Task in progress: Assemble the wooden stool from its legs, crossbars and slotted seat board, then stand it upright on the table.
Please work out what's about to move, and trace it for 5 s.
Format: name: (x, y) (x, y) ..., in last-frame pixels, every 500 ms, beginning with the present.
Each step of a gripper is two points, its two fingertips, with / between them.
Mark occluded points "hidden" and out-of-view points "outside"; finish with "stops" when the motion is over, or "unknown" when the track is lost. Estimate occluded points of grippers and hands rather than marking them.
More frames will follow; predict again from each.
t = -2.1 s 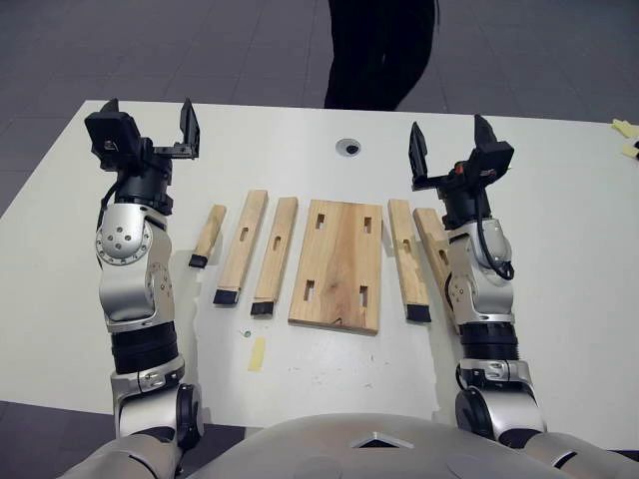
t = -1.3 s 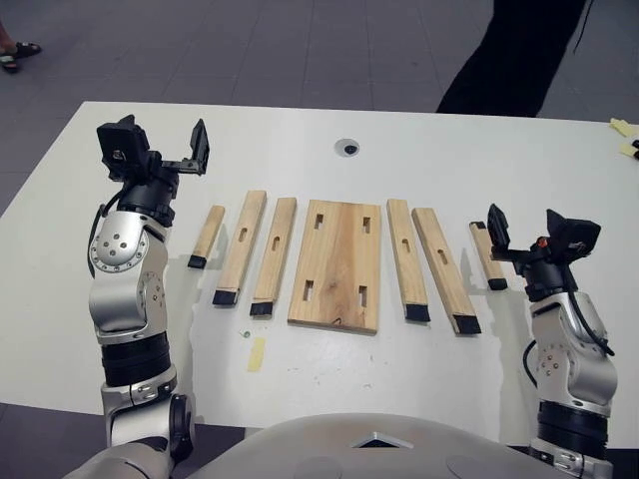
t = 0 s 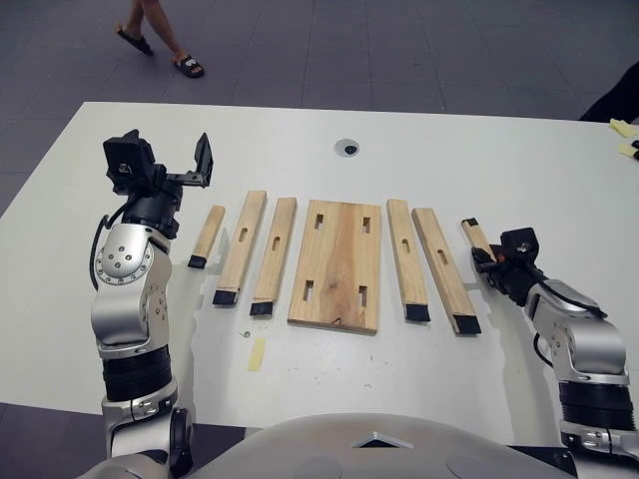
short wooden crossbar with two black ends: (480, 246) (454, 208) (451, 150) (392, 157) (387, 161) (370, 166) (351, 168) (346, 169) (324, 145) (290, 137) (238, 202)
left gripper: (137, 130)/(205, 133) (168, 132)/(228, 131) (223, 106)/(259, 89) (260, 136)/(295, 122) (283, 143)/(321, 136) (308, 141)/(347, 132) (321, 136)/(355, 125) (325, 134)/(355, 126) (305, 101)/(326, 99) (270, 87)/(284, 91) (213, 163)/(226, 167)
right gripper: (473, 249)/(492, 244) (445, 211)/(464, 205) (440, 150)/(462, 142) (380, 161)/(400, 149) (374, 164)/(395, 152) (358, 169)/(377, 156) (339, 173)/(358, 158) (334, 174)/(353, 159) (342, 173)/(367, 155) (358, 172)/(394, 150) (384, 178)/(443, 152)

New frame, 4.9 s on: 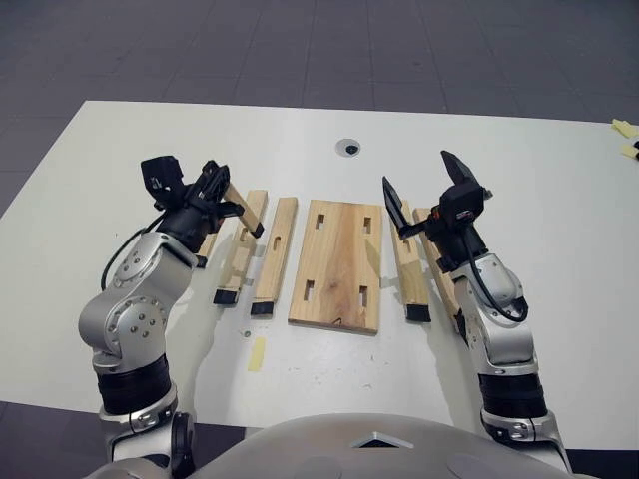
short wooden crossbar with two black ends: (238, 202) (240, 205) (248, 212) (251, 213) (250, 211) (250, 210) (252, 214) (254, 210) (257, 193) (259, 177) (302, 180)
left gripper: (214, 162)/(227, 167) (213, 167)/(226, 171) (223, 175)/(236, 179) (228, 177)/(240, 181) (228, 176)/(240, 180) (229, 174)/(241, 178) (232, 179)/(244, 183) (235, 174)/(248, 178) (237, 154)/(250, 159) (239, 134)/(253, 140) (296, 135)/(309, 143)
right gripper: (384, 177)/(442, 151) (383, 183)/(443, 158) (383, 184)/(443, 160) (383, 186)/(442, 162) (383, 187)/(442, 163) (383, 189)/(441, 165) (382, 189)/(441, 165) (374, 192)/(431, 166) (357, 198)/(409, 166) (339, 204)/(386, 167) (309, 204)/(352, 178)

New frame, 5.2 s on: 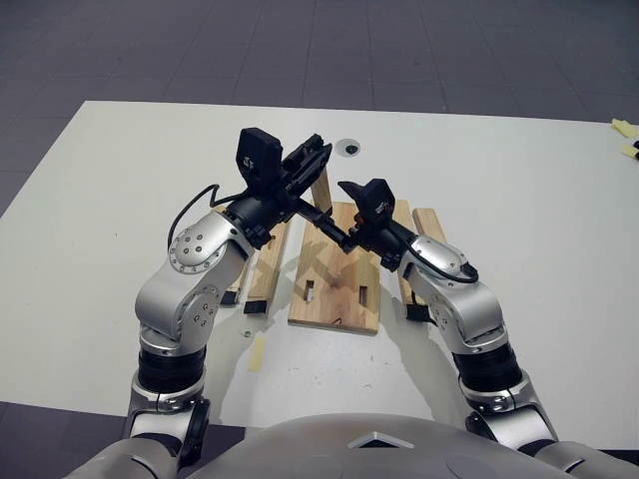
short wooden crossbar with two black ends: (319, 182) (326, 187) (444, 198) (491, 232) (495, 262) (491, 266) (491, 266) (491, 266) (491, 266) hidden hidden
short wooden crossbar with one black end: (207, 237) (207, 237) (207, 237) (207, 237) (207, 237) (206, 237) (208, 236) (267, 189) (346, 129) (360, 140) (363, 140)
left gripper: (318, 136)/(332, 145) (327, 143)/(339, 152) (212, 90)/(238, 84) (168, 163)/(210, 160) (168, 246)/(220, 251) (182, 247)/(219, 250) (193, 242)/(212, 246) (250, 197)/(267, 207) (324, 138)/(340, 156) (336, 147)/(351, 166) (339, 148)/(355, 167)
right gripper: (298, 204)/(338, 183) (306, 209)/(330, 196) (422, 225)/(447, 218) (473, 259)/(499, 256) (483, 265)/(524, 263) (476, 231)/(539, 228) (464, 219)/(530, 216) (426, 164)/(467, 168) (376, 98)/(385, 110) (357, 96)/(371, 109) (373, 97)/(382, 106)

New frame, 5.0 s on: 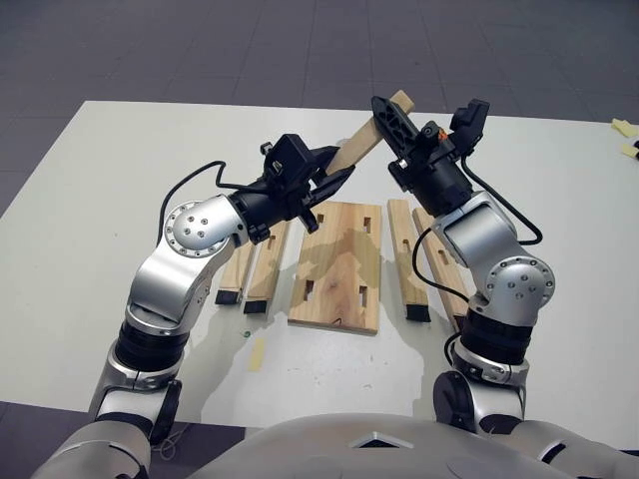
short wooden crossbar with one black end: (363, 140) (393, 169) (423, 198) (454, 216) (485, 219) (483, 215) (481, 205) stops
slotted wooden leg: (408, 259) (410, 259) (411, 259) (429, 258) (469, 254) (468, 250) (464, 242) stops
slotted wooden leg: (446, 270) (446, 270) (446, 270) (460, 269) (495, 265) stops
left gripper: (339, 148)/(355, 167) (274, 132)/(307, 139) (208, 116)/(259, 111) (174, 109)/(236, 97) (186, 114)/(249, 107) (189, 119)/(251, 113) (196, 127)/(256, 123) (199, 131)/(258, 126) (200, 134)/(259, 128) stops
right gripper: (373, 97)/(382, 106) (401, 131)/(411, 138) (429, 166)/(440, 169) (456, 188)/(468, 190) (484, 193)/(496, 193) (464, 189)/(488, 189) (464, 84)/(510, 83) (468, 84)/(526, 88) (457, 101)/(513, 106) (461, 105)/(517, 110) (467, 108)/(522, 113)

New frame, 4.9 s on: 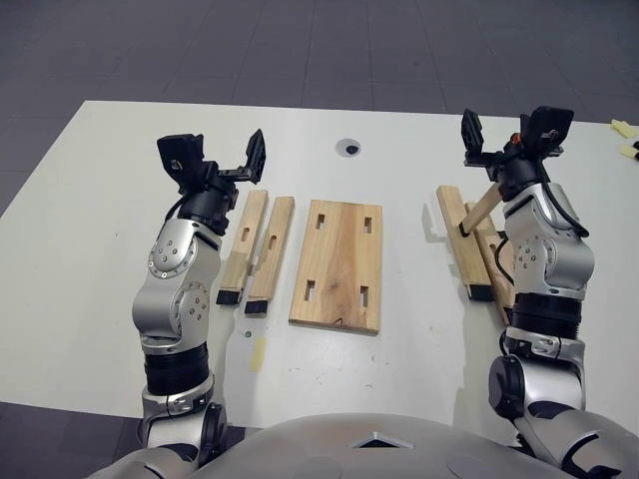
short wooden crossbar with two black ends: (514, 266) (514, 266) (514, 266) (514, 266) (514, 266) hidden hidden hidden hidden (531, 270) (533, 270)
short wooden crossbar with one black end: (484, 208) (483, 207) (482, 207) (483, 210) (483, 211) (490, 212) (503, 213) (509, 212) (490, 206) (473, 204) (451, 182)
slotted wooden leg: (464, 242) (464, 242) (464, 242) (464, 246) (464, 246) (466, 245) (468, 243) (471, 241) (473, 240) (461, 235) (423, 202)
slotted wooden leg: (497, 263) (497, 263) (497, 263) (497, 263) (497, 263) (497, 263) (498, 263) (499, 264) (503, 265) (510, 266) (513, 266)
left gripper: (202, 135)/(261, 129) (209, 139)/(267, 134) (209, 138)/(267, 134) (229, 144)/(286, 140) (228, 149)/(285, 145) (225, 151)/(282, 148) (223, 153)/(280, 148) (222, 154)/(279, 149) (222, 155)/(279, 150) (219, 156)/(275, 151) (255, 141)/(298, 131)
right gripper: (466, 110)/(522, 114) (471, 103)/(522, 112) (475, 96)/(531, 99) (470, 111)/(520, 116) (463, 177)/(509, 172) (455, 221)/(498, 208) (446, 240)/(489, 223) (441, 256)/(482, 235) (448, 253)/(484, 234) (450, 247)/(476, 234) (420, 222)/(446, 207)

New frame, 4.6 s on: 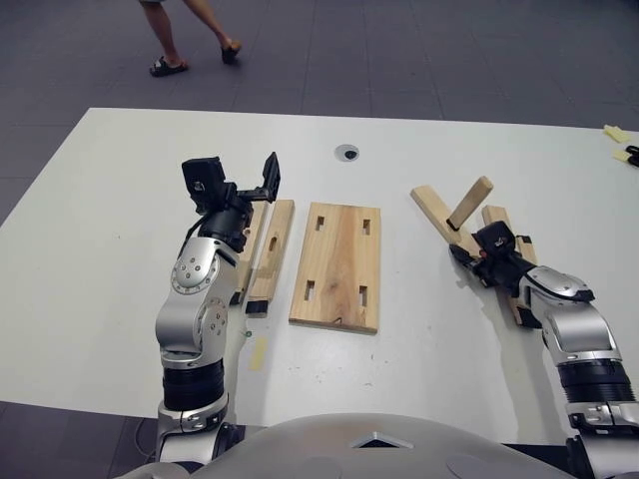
short wooden crossbar with one black end: (470, 204) (446, 176) (425, 158) (416, 173) (389, 165) (350, 142) (318, 157) (313, 202) (323, 197) (326, 200) (300, 224)
slotted wooden leg: (270, 254) (270, 254) (270, 254) (270, 254) (270, 254) (270, 254) (270, 254) (270, 254) (270, 254) (267, 254) (256, 250)
slotted wooden leg: (458, 234) (414, 194) (376, 164) (364, 177) (337, 171) (299, 153) (260, 145) (266, 178) (274, 172) (278, 173) (257, 198)
slotted wooden seat board: (339, 265) (339, 265) (339, 265) (339, 265) (339, 265) (339, 265) (339, 265) (339, 265) (339, 265) (335, 265) (316, 261)
left gripper: (218, 157)/(275, 152) (265, 137)/(303, 126) (305, 122)/(328, 106) (317, 125)/(337, 114) (297, 119)/(313, 111) (256, 108)/(268, 102) (217, 93)/(234, 86) (230, 121)/(250, 117) (240, 112)/(258, 108) (246, 113)/(263, 109) (230, 144)/(247, 141)
right gripper: (450, 245)/(474, 235) (413, 217)/(439, 200) (381, 196)/(408, 175) (371, 209)/(398, 189) (373, 222)/(402, 197) (383, 235)/(413, 202) (380, 290)/(409, 249) (336, 320)/(367, 278) (366, 279)/(407, 251) (379, 258)/(426, 239) (339, 308)/(374, 275)

